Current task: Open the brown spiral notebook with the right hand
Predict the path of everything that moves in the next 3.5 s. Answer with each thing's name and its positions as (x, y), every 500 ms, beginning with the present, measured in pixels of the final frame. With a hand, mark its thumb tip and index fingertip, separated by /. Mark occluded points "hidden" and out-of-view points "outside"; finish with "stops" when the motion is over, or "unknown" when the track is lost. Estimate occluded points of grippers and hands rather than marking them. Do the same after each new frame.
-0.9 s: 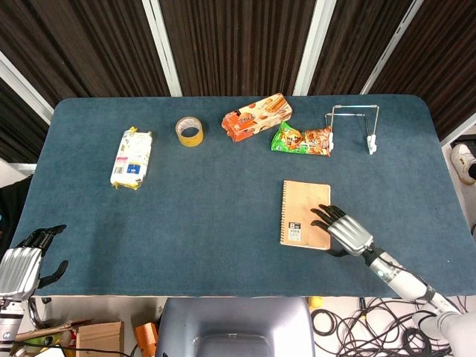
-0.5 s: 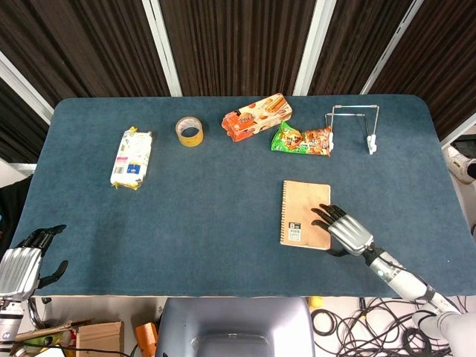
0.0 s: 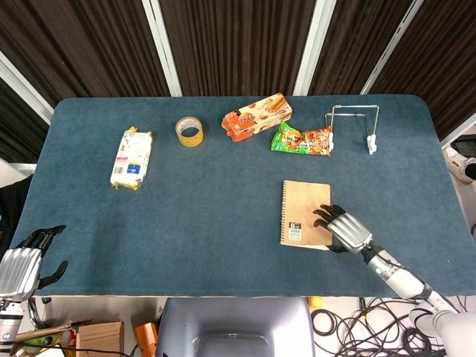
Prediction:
brown spiral notebook: (306, 215) (306, 215) (291, 214) (283, 207) (277, 199) (270, 196) stops
left robot hand: (66, 262)/(65, 226) (65, 262)/(65, 226) (63, 261)/(62, 226) (61, 260)/(59, 224) (59, 259)/(55, 223) (58, 259)/(55, 222) (61, 259)/(58, 223) (68, 259)/(67, 223)
right robot hand: (326, 246)/(314, 225) (324, 235)/(318, 228) (286, 220)/(279, 213) (259, 202)/(251, 195) (248, 188)/(236, 174) (248, 184)/(231, 161) (256, 194)/(237, 162) (286, 227)/(270, 191)

